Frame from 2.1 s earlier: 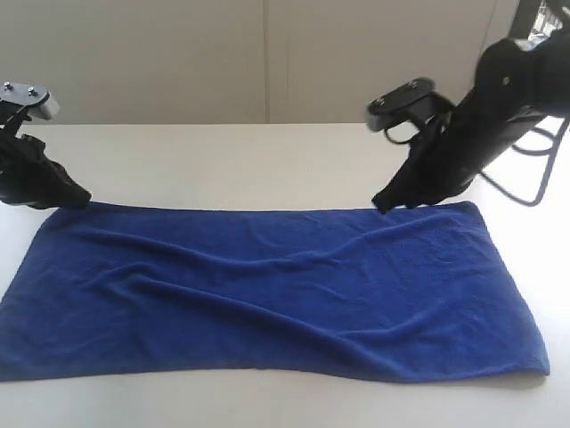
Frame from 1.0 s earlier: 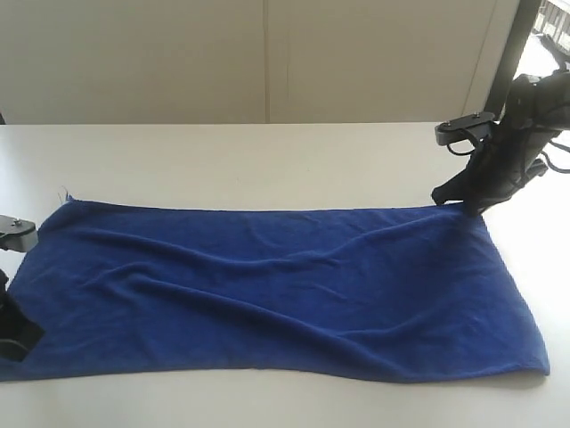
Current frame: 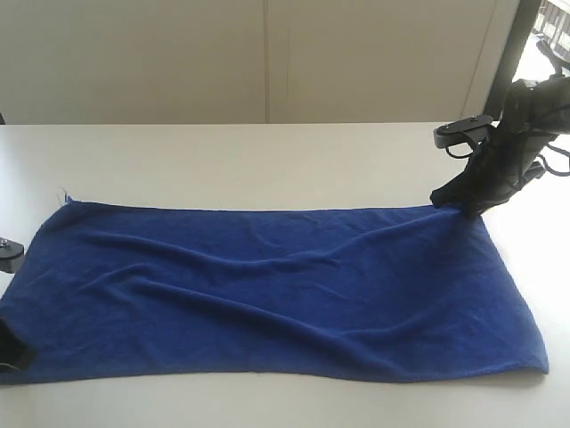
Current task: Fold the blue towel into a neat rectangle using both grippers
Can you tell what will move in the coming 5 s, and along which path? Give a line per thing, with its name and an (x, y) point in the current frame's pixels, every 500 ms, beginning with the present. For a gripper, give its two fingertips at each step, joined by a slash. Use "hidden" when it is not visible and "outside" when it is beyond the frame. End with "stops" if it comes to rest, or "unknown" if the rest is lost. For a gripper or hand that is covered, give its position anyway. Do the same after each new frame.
robot's left gripper: (12, 331)/(15, 332) (9, 347)/(12, 347) (9, 336)/(13, 337) (33, 194)/(36, 195) (81, 201)/(83, 201) (85, 196)/(88, 196) (89, 205)/(92, 205) (89, 203)/(92, 204) (89, 203)/(92, 204) (89, 202)/(92, 203) (87, 159)/(90, 159)
robot's right gripper: (465, 218)/(465, 218) (471, 216)/(471, 216) (474, 213)/(474, 213) (489, 149)/(489, 149) (480, 271)/(480, 271) (484, 328)/(485, 328) (496, 370)/(496, 370) (505, 388)/(505, 388) (513, 399)/(513, 399) (534, 408)/(534, 408) (496, 276)/(496, 276)

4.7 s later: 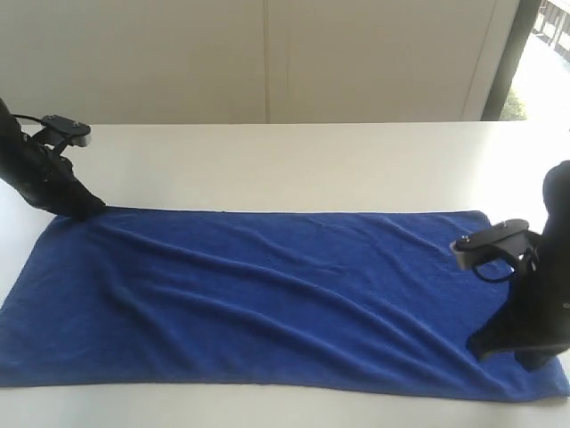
robot's left gripper: (88, 199)/(91, 200) (86, 161)/(89, 162) (51, 276)/(54, 276) (41, 338)/(44, 338) (26, 353)/(29, 354) (25, 355)/(28, 355) (16, 281)/(19, 282) (17, 230)/(21, 231) (29, 258)/(33, 258) (31, 248)/(34, 249) (31, 250)/(34, 250)
robot's right gripper: (528, 374)/(528, 373) (494, 219)/(494, 219) (472, 208)/(472, 208) (467, 225)/(467, 225) (468, 227)/(468, 227) (469, 227)/(469, 227) (475, 199)/(475, 199) (492, 193)/(492, 193) (515, 269)/(537, 271) (492, 269)/(522, 270) (487, 276)/(516, 275)

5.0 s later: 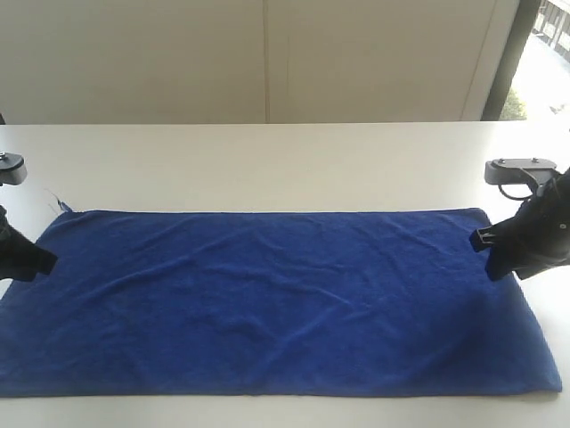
blue towel: (269, 308) (269, 308) (269, 308) (265, 308) (238, 307) (187, 305) (148, 306) (127, 305) stops
robot's left gripper: (31, 250)/(34, 250) (31, 248)/(34, 248) (31, 248)/(34, 248) (31, 248)/(34, 248) (33, 226)/(36, 226) (24, 207)/(27, 207) outside outside outside outside outside
robot's right gripper: (487, 276)/(516, 275) (491, 291)/(520, 289) (499, 295)/(511, 294) (501, 287)/(502, 287) (418, 253)/(419, 253) (279, 224)/(280, 223) (121, 225)/(123, 224) (17, 227)/(19, 226) outside/(14, 265) (138, 207)/(157, 193) (208, 259)/(208, 258)

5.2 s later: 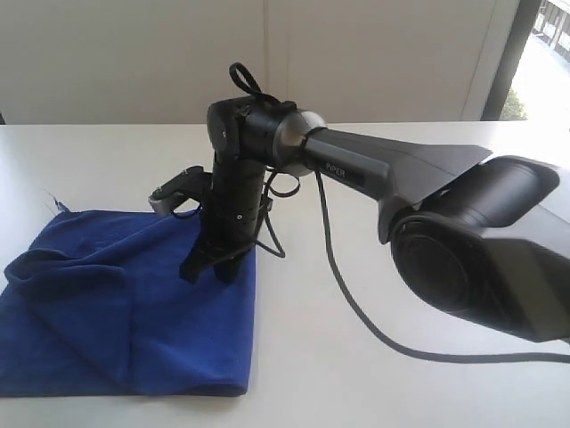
blue towel: (126, 305) (205, 301) (274, 297) (304, 295) (334, 293) stops
robot's left gripper: outside outside outside (151, 166)/(153, 166) (244, 170)/(245, 171) (289, 205)/(291, 207) (278, 209)/(284, 227) (280, 216)/(284, 224) (285, 212)/(289, 219) (280, 198)/(293, 221) (263, 199)/(275, 221)
robot's right gripper: (219, 277)/(219, 277) (282, 283)/(282, 282) (421, 271)/(421, 271) (377, 226)/(377, 226) (346, 259)/(347, 259) (339, 257)/(344, 255) (337, 257)/(343, 254) (336, 257)/(343, 254) (333, 271)/(339, 268) stops

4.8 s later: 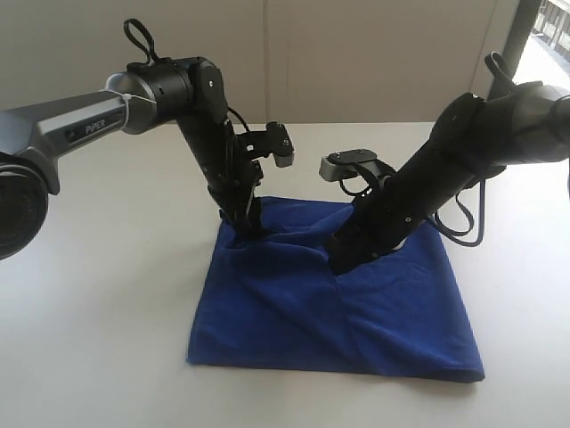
robot's left gripper: (264, 198)/(276, 221) (271, 196)/(282, 215) (275, 211)/(276, 213) (263, 201)/(265, 202) (265, 197)/(267, 198) (263, 193)/(265, 194) (249, 187)/(251, 187) (241, 190)/(244, 190) (228, 208)/(230, 208) stops
robot's right gripper: (330, 270)/(336, 268) (330, 270)/(336, 268) (330, 271)/(336, 268) (313, 260)/(333, 249) (305, 274)/(322, 264) (294, 287)/(295, 287) (228, 329)/(228, 328) (214, 347)/(216, 344) (200, 343)/(217, 316) (215, 338)/(215, 337) (198, 370)/(198, 370)

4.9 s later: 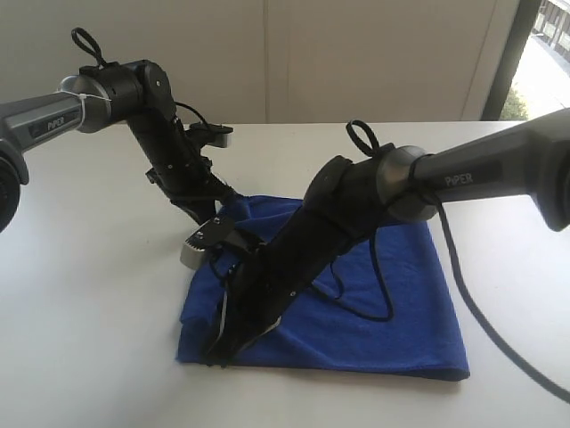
blue towel: (324, 292) (323, 292) (321, 292) (320, 292) (319, 292) (318, 294) (316, 296) stops
robot's left gripper: (224, 210)/(227, 210) (223, 210)/(226, 210) (223, 209)/(226, 209) (223, 209)/(226, 209) (218, 205)/(232, 210) (228, 158)/(258, 168) (222, 182)/(249, 195) (221, 183)/(246, 198) (215, 179)/(239, 194) (230, 190)/(232, 191) (221, 163)/(223, 164)
robot's right gripper: (202, 362)/(202, 362) (208, 323)/(208, 323) (201, 348)/(201, 347) (188, 341)/(188, 341) (194, 360)/(194, 360) (194, 377)/(194, 377) (195, 385)/(195, 385) stops

